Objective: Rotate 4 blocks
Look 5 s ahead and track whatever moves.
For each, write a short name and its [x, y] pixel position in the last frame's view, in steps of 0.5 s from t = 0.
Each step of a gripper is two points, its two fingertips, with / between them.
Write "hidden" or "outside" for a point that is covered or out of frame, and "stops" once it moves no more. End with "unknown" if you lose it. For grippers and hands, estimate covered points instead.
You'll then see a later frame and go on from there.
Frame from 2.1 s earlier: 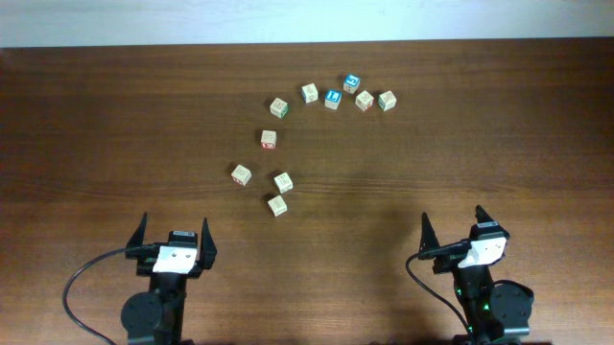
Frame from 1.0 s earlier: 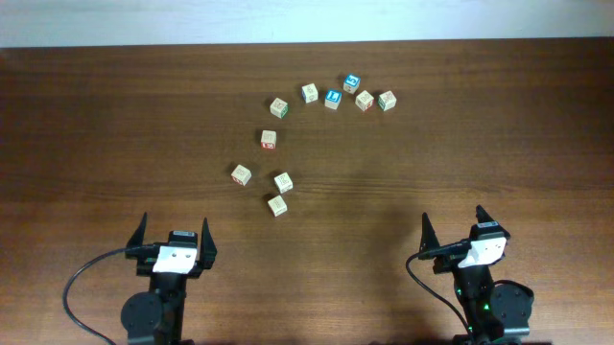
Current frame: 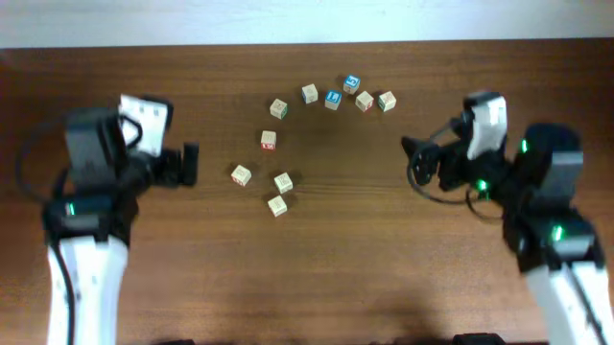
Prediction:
pale wooden letter block: [277, 205] [277, 205] hidden [281, 207] [300, 208] [308, 209] [313, 209] [341, 197] [378, 180] [378, 180] hidden
robot's left gripper: [143, 141]/[197, 150] [140, 133]/[190, 133] [122, 138]/[172, 133] stops
robot's right gripper: [402, 139]/[445, 122] [261, 218]/[286, 204] [270, 206]/[287, 200] [269, 200]/[290, 193] [284, 206]/[296, 202] [311, 195]/[336, 195] [305, 209]/[322, 210] [349, 186]/[360, 186] [370, 181]/[392, 177] [275, 169]/[297, 164] [276, 189]/[292, 179]

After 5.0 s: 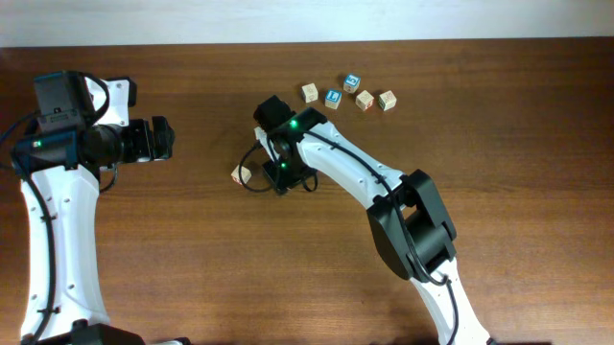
wooden block with red side: [241, 174] [241, 174] [241, 174] [241, 174] [241, 174] [250, 175] [298, 180] [332, 178] stops
robot's left gripper: [123, 141]/[173, 136] [124, 142]/[173, 136] [124, 142]/[173, 136] [123, 141]/[173, 136] [112, 147]/[164, 140] stops
robot's right gripper: [276, 189]/[292, 179] [322, 188]/[334, 187] [351, 184]/[363, 183] [321, 158]/[341, 159] [236, 164]/[262, 165] [233, 171]/[259, 173] [279, 189]/[294, 186] [327, 189]/[346, 186] [280, 130]/[303, 128] [268, 133]/[275, 132] [264, 141]/[275, 141]

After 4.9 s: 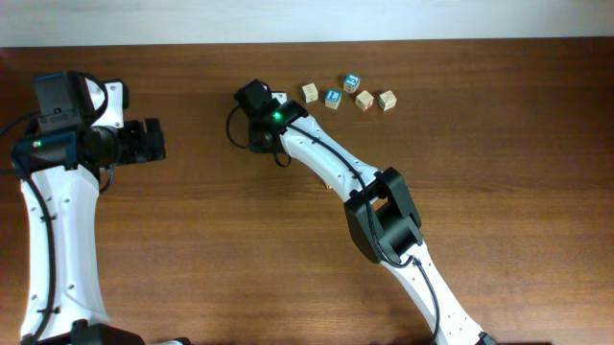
pale wooden letter block: hidden hidden [357, 182] [357, 182] [357, 182] [369, 181] stops
wooden block with red side: [332, 178] [332, 178] [342, 176] [342, 176] [342, 176] [355, 173] stops
wooden block with red letter: hidden hidden [302, 171] [303, 171] [321, 183] [337, 179] stops
robot's left gripper: [111, 146]/[163, 139] [111, 146]/[163, 139] [111, 146]/[163, 139] [111, 146]/[163, 139] [111, 146]/[163, 139] [112, 146]/[163, 138] [125, 143]/[174, 134] [182, 147]/[232, 135] [211, 140]/[237, 133] [218, 145]/[239, 139] [217, 145]/[240, 139]
robot's right gripper: [262, 140]/[276, 139] [294, 183]/[309, 180] [300, 174]/[320, 171] [296, 174]/[313, 171] [316, 187]/[328, 184] [329, 184]/[349, 180] [337, 90]/[364, 87] [383, 120]/[399, 121] [358, 147]/[359, 147] [355, 168]/[355, 168] [353, 172]/[353, 172]

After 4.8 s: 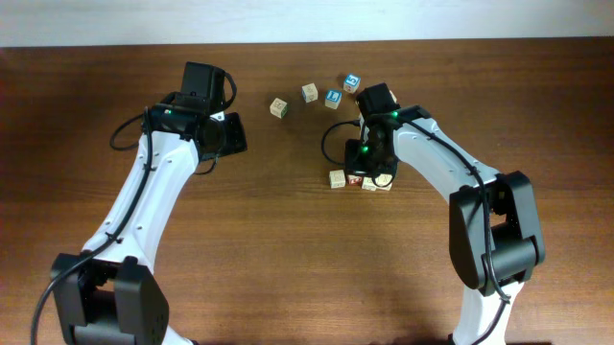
pale wooden letter block: [385, 181] [385, 181] [385, 181] [383, 180] [371, 181] [351, 184] [343, 185] hidden hidden hidden [343, 185]
pale wooden letter block: [369, 181] [369, 181] [369, 181] [368, 181] [357, 182] [337, 185] [329, 186] hidden hidden hidden [329, 185]
wooden block with red side: [354, 175] [351, 178] [349, 179] [349, 179] [341, 181] [323, 183] [316, 184] hidden hidden hidden [316, 184]
wooden block with red letter: [337, 179] [336, 179] [335, 179] [335, 179] [326, 180] [309, 183] [301, 184] stops
robot's right gripper: [353, 172]/[354, 173] [346, 178]/[346, 178] [351, 158]/[359, 160] [395, 183]/[400, 184] [379, 181]/[383, 181] [355, 185]/[359, 185] [341, 176]/[343, 176] [328, 205]/[328, 206] [328, 198]/[329, 198] [325, 168]/[325, 168] [328, 171]/[328, 171]

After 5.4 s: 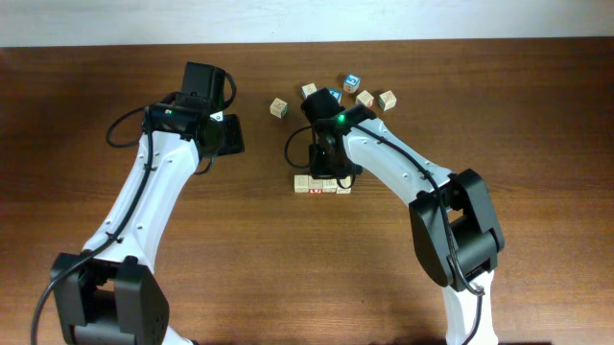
robot's left gripper: [209, 143]/[235, 139] [209, 144]/[235, 139] [211, 148]/[235, 144] [266, 168]/[266, 168] [276, 172]/[276, 172] [282, 172]/[282, 172] [292, 181]/[292, 181] [290, 182]/[290, 182] [290, 182]/[290, 182] [297, 184]/[297, 184] [297, 184]/[297, 184]
robot's right gripper: [329, 173]/[329, 173] [327, 172]/[328, 172] [330, 157]/[339, 156] [368, 178]/[368, 178] [365, 188]/[366, 188] [359, 188]/[359, 188] [359, 189]/[360, 189] [356, 189]/[357, 189] [354, 185]/[355, 185] [354, 185]/[355, 185] [349, 176]/[350, 176]

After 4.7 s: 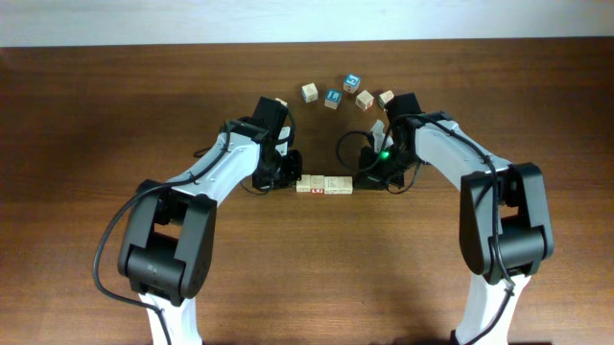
robot's right gripper: [353, 185]/[354, 185] [363, 175]/[363, 175] [355, 180]/[355, 180] [366, 187]/[366, 187] [356, 187]/[356, 187] [349, 204]/[349, 204] [348, 194]/[348, 194] [361, 177]/[361, 177] [353, 182]/[353, 182] stops

